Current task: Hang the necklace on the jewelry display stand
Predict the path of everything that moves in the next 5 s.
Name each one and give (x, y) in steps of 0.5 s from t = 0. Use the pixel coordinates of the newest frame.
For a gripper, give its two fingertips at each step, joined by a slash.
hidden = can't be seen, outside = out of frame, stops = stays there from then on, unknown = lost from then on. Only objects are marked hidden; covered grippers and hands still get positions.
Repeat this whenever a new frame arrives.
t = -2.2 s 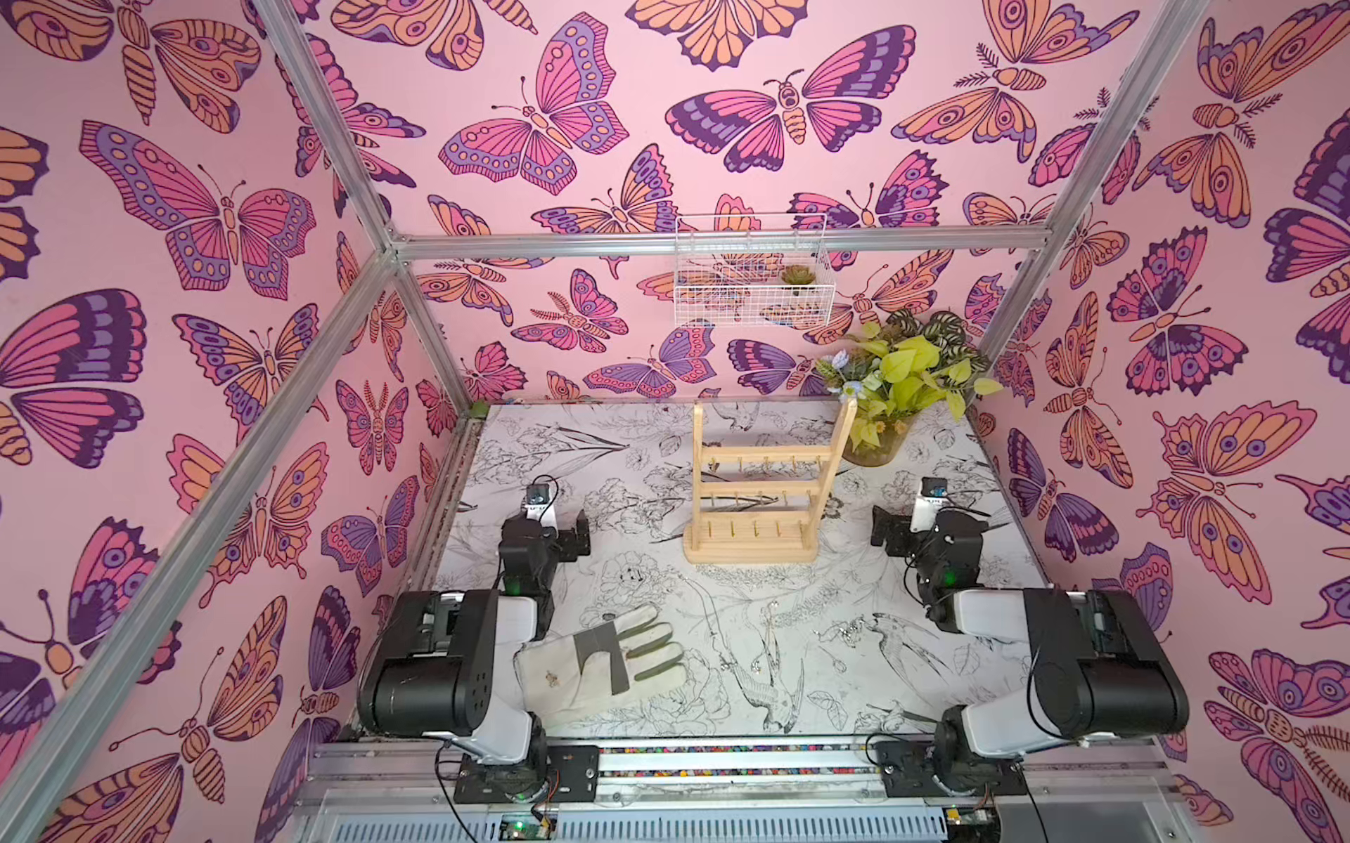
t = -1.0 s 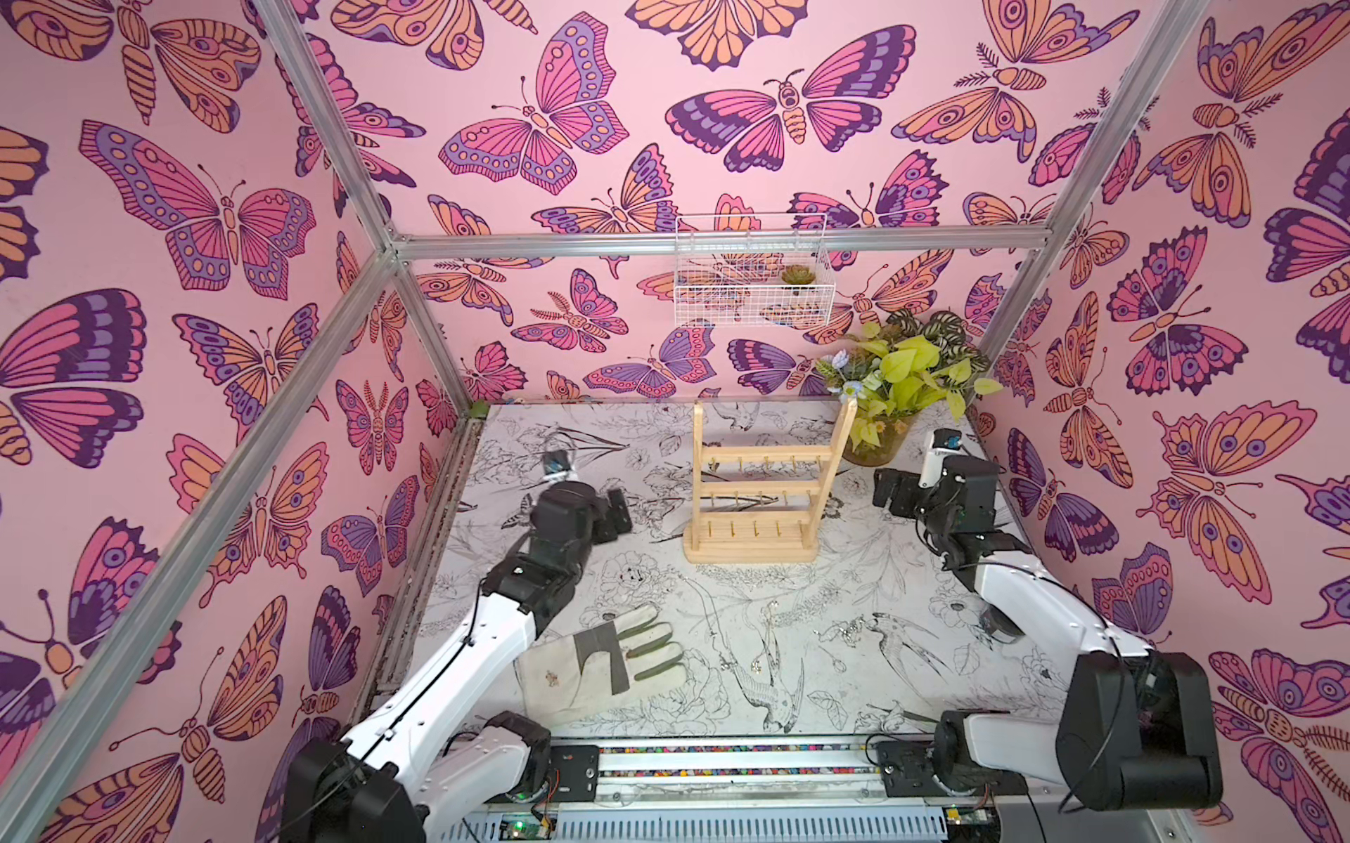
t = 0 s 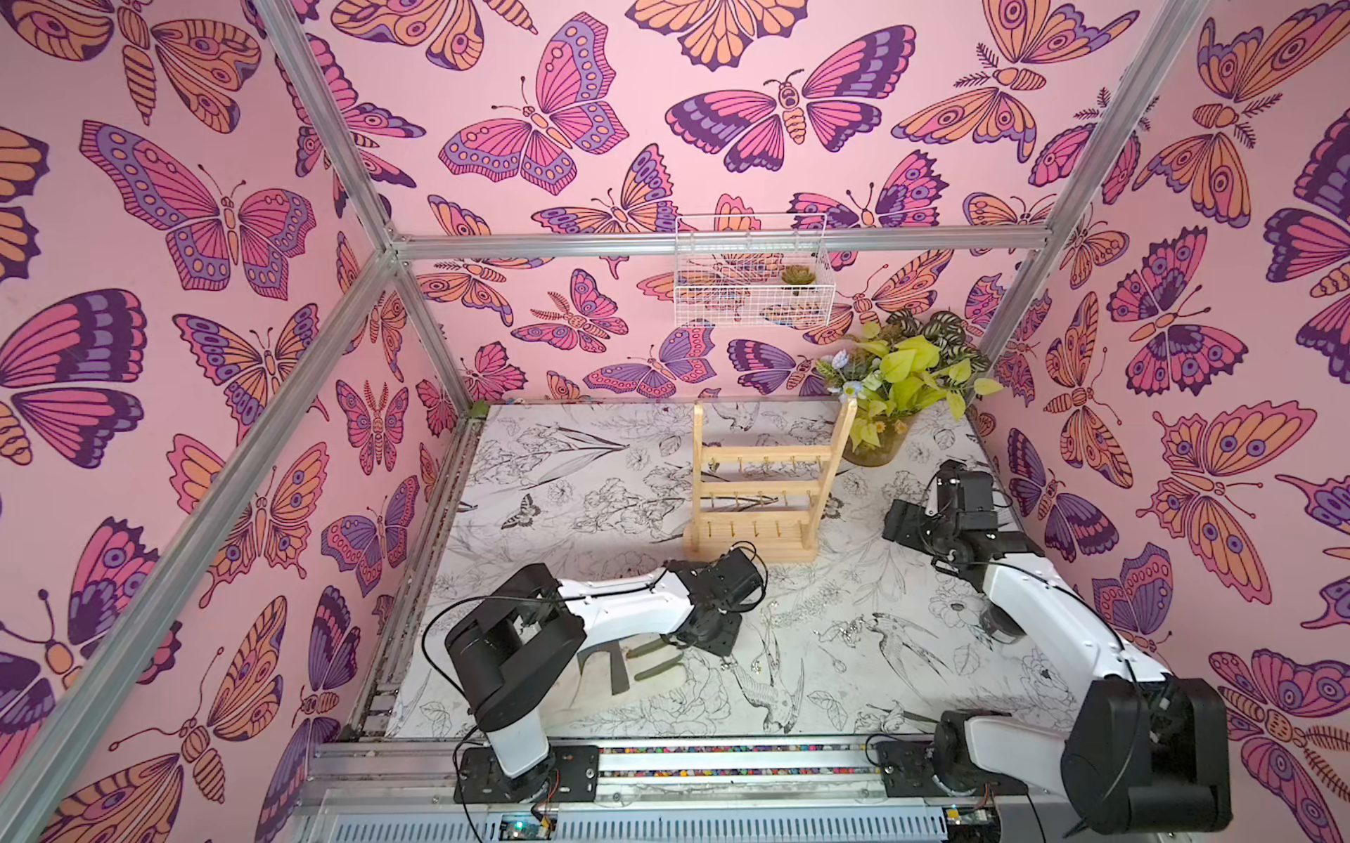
robot's left gripper: (703, 633)/(722, 641) (711, 635)/(714, 637) (715, 626)/(718, 627) (726, 636)/(740, 642) (728, 658)/(744, 666) (732, 664)/(743, 671) (729, 676)/(729, 677) (734, 658)/(735, 658) (738, 626)/(739, 627) (704, 640)/(719, 648) (717, 642)/(719, 643)
robot's right gripper: (887, 518)/(933, 533) (888, 514)/(934, 530) (885, 513)/(930, 528) (883, 514)/(929, 529) (883, 515)/(928, 530) (884, 517)/(929, 532) (885, 516)/(931, 532) (858, 534)/(903, 543) (822, 567)/(863, 570) stops

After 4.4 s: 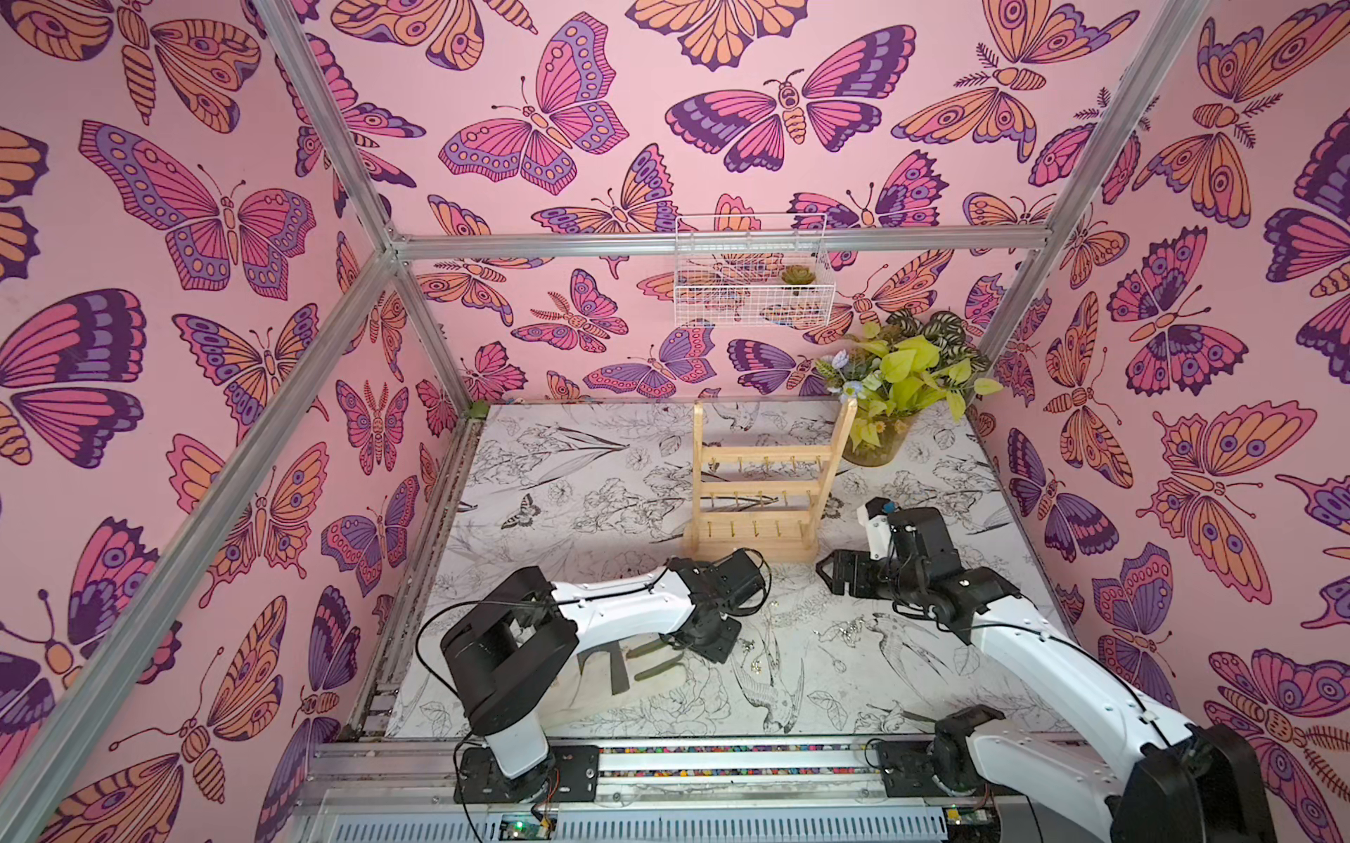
robot's left gripper: (703, 640)/(718, 649) (717, 642)/(720, 643) (717, 634)/(719, 635) (696, 615)/(715, 623) (702, 614)/(723, 621) (733, 643)/(751, 655) (742, 651)/(757, 661) (736, 658)/(748, 668) stops

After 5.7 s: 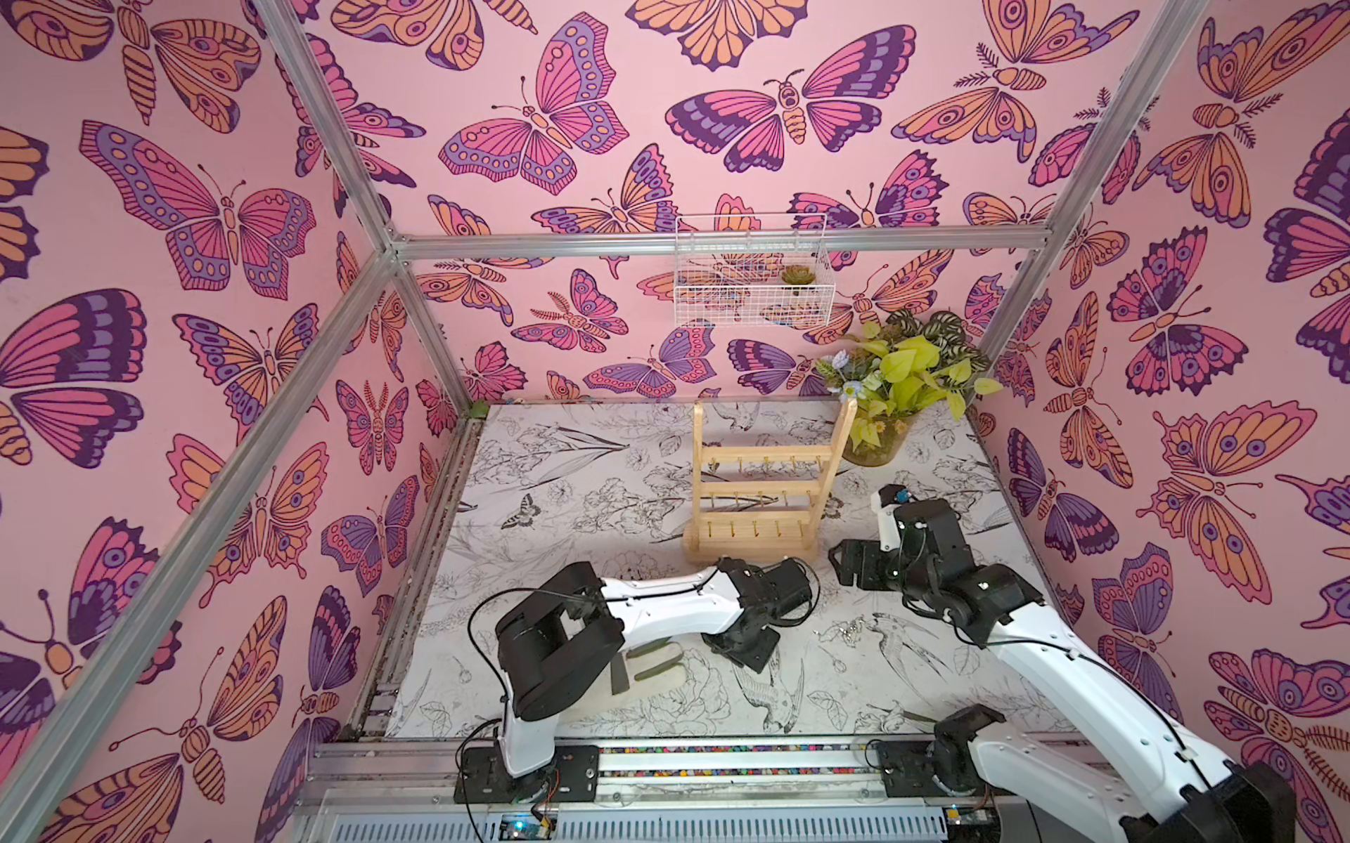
robot's left gripper: (742, 655)/(742, 655) (740, 648)/(747, 653) (744, 651)/(752, 657) (747, 658)/(747, 658) (743, 649)/(744, 649) (726, 635)/(738, 642) (723, 632)/(734, 640) (729, 641)/(734, 644) (732, 645)/(733, 645) (724, 623)/(727, 624) (664, 602)/(688, 607)

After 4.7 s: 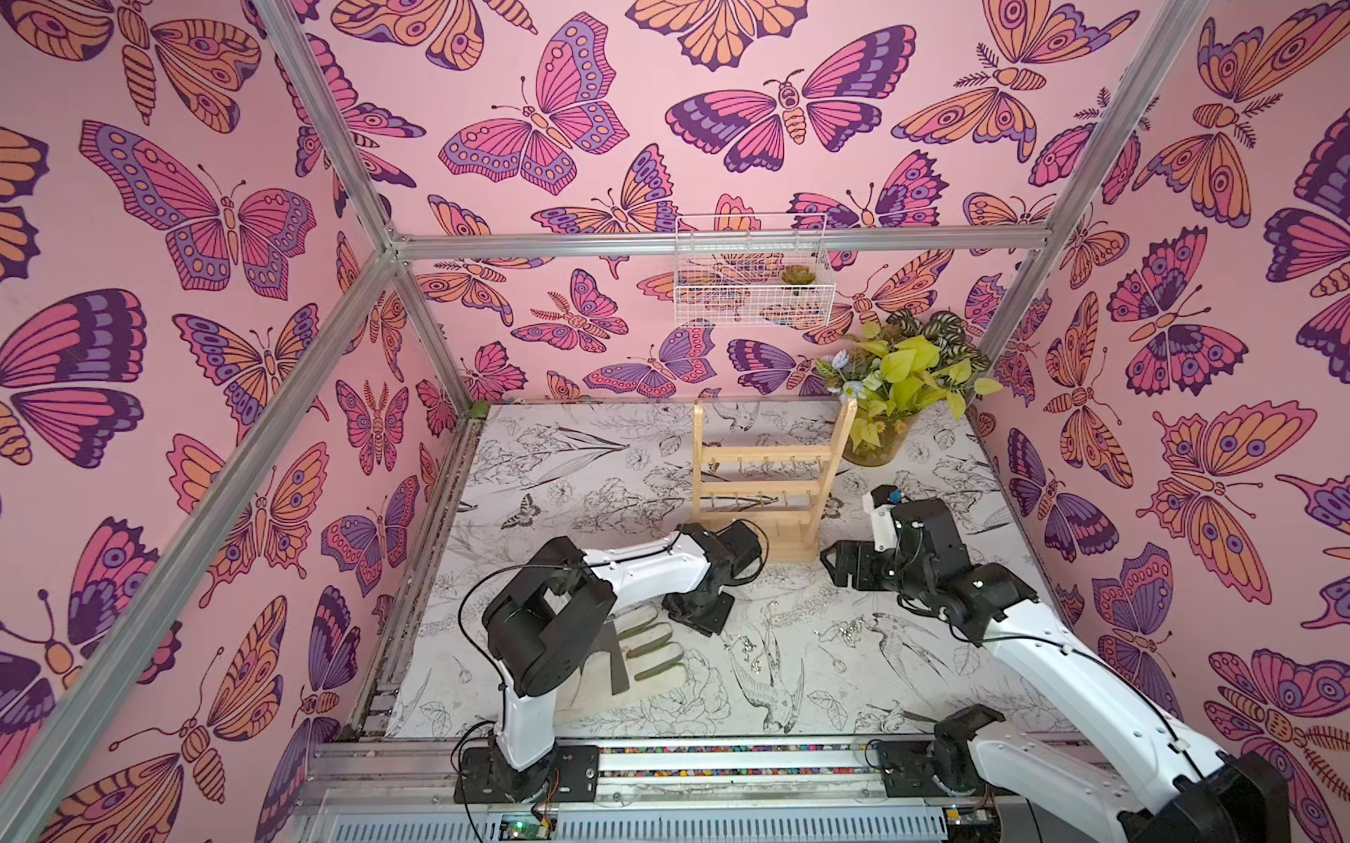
robot's left gripper: (689, 621)/(705, 629) (660, 596)/(684, 597) (691, 584)/(705, 587) (696, 592)/(699, 593) (696, 605)/(696, 605) (686, 612)/(686, 612) (687, 607)/(688, 607) (691, 594)/(692, 594) (704, 569)/(704, 569) (689, 608)/(705, 612) (694, 612)/(711, 617)
robot's right gripper: (822, 556)/(865, 557) (819, 556)/(861, 558) (819, 556)/(861, 558) (819, 557)/(861, 558) (819, 557)/(861, 558) (819, 557)/(861, 558) (819, 557)/(861, 558) (806, 588)/(842, 582) (756, 618)/(785, 595) (752, 605)/(783, 584) (746, 602)/(777, 582)

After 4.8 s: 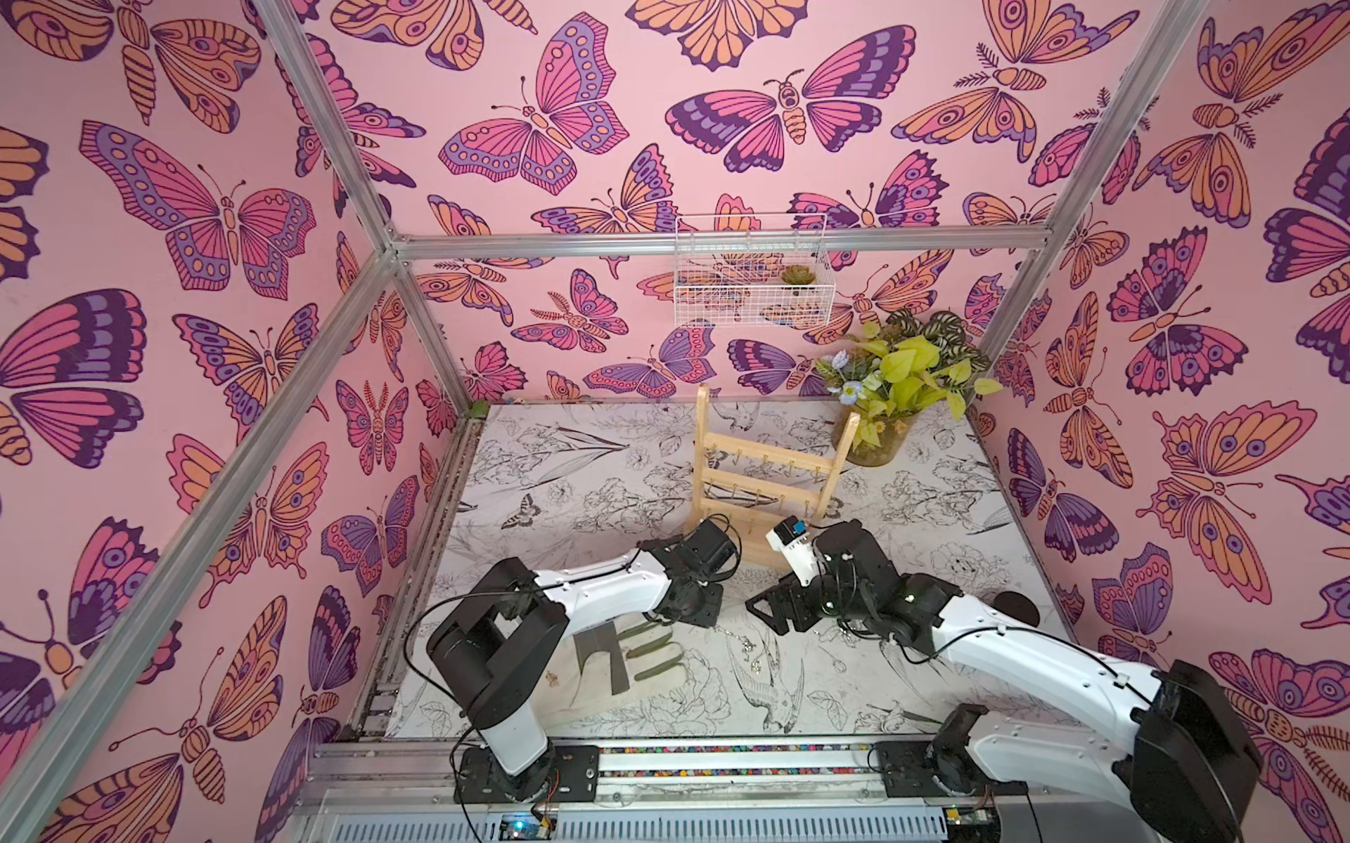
robot's left gripper: (691, 610)/(709, 614) (702, 621)/(709, 623) (700, 627)/(701, 627) (704, 616)/(707, 617) (705, 619)/(716, 624) (704, 634)/(713, 639) (707, 635)/(709, 637) (708, 634)/(709, 635) (710, 626)/(711, 626) (713, 600)/(714, 600) (716, 570)/(717, 570)

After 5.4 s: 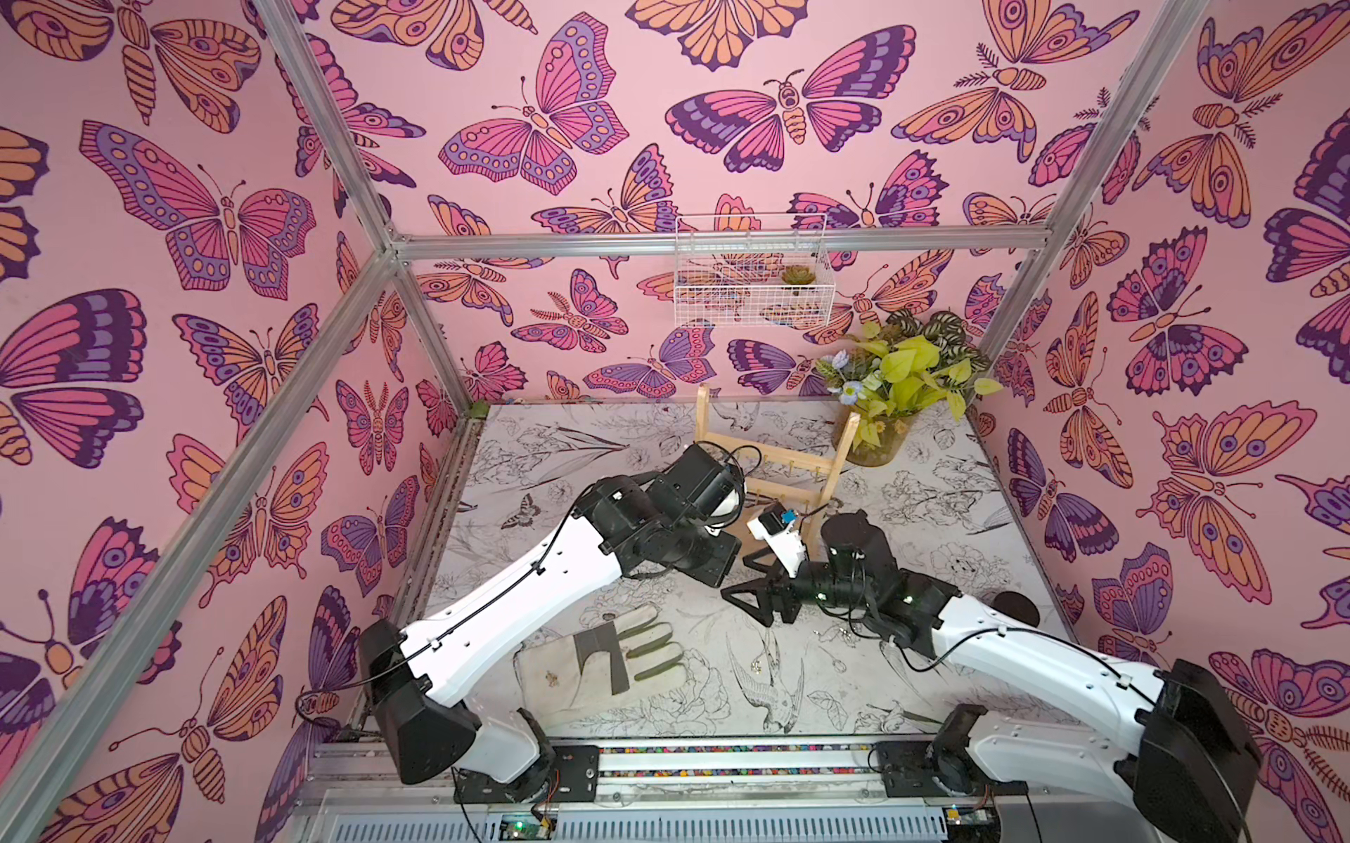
thin chain necklace: (717, 599) (717, 596) (717, 594) (717, 592) (717, 592) (715, 592) (713, 592) (710, 591) (710, 578) (712, 559) (711, 556)
robot's left gripper: (722, 561)/(723, 562) (725, 554)/(725, 554) (721, 554)/(722, 554) (722, 549)/(723, 549) (720, 544)/(720, 544) (718, 541)/(718, 542) (717, 541)/(718, 542) (693, 535)/(713, 544) (664, 541)/(687, 549) (690, 549)/(709, 559) (691, 539)/(710, 548)
robot's right gripper: (723, 593)/(742, 563) (716, 574)/(726, 556) (712, 574)/(715, 563) (711, 574)/(714, 564) (710, 573)/(713, 566) (712, 573)/(713, 569) (711, 569)/(711, 569) (710, 589)/(710, 589) (710, 568)/(710, 568) (714, 533)/(714, 533) (714, 537)/(714, 537)

